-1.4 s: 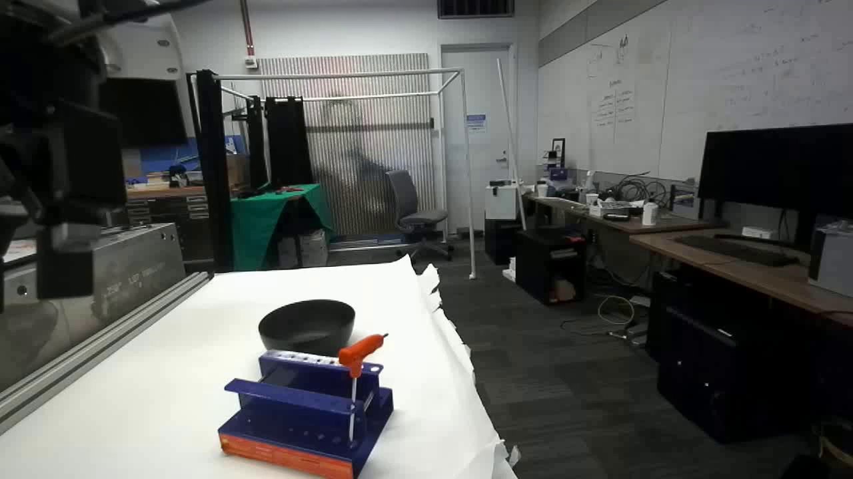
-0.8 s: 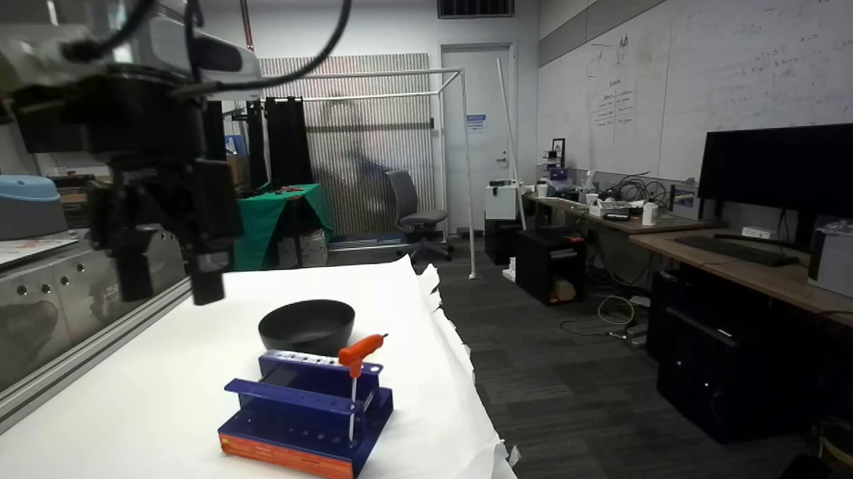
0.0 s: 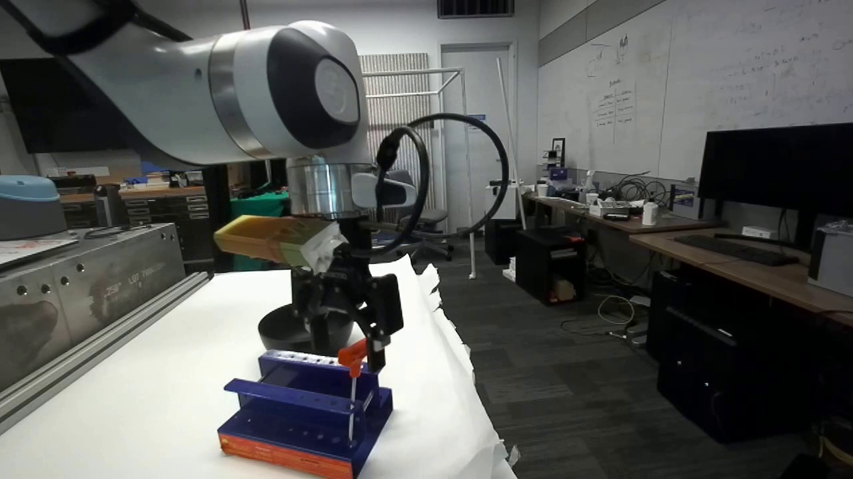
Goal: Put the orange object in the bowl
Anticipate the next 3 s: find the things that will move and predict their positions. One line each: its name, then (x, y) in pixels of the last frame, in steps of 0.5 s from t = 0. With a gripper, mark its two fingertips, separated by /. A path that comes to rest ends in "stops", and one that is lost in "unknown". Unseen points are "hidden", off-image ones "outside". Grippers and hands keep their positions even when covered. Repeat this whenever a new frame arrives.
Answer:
orange T-handle hex key: (357, 369) (356, 371) (345, 345) (314, 261) (289, 243) (290, 261) (291, 301)
gripper: (374, 370)/(321, 354) (370, 375)/(347, 368) (359, 360)/(346, 357) (319, 252)/(308, 249) (283, 238)/(277, 231) (288, 258)/(285, 250) (283, 311)/(280, 302)

